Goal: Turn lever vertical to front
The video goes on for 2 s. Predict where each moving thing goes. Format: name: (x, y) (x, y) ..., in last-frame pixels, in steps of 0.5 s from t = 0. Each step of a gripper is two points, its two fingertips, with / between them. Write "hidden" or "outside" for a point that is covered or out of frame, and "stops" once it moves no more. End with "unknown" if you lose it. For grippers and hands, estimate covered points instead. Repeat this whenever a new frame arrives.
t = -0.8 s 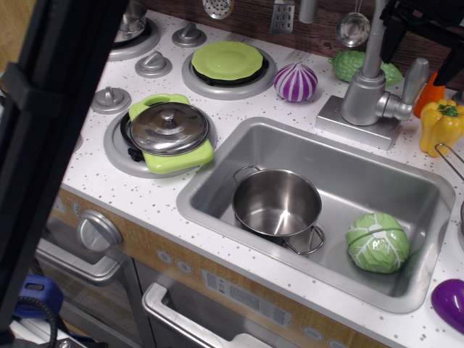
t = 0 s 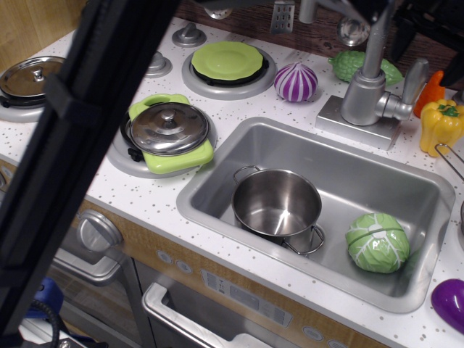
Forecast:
gray faucet lever: (410, 90) (410, 90) (410, 90) (408, 95) (402, 108)
black robot gripper: (394, 60)/(442, 86) (401, 61)/(444, 83) (402, 66)/(436, 81) (402, 77)/(427, 88) (393, 102)/(418, 112)

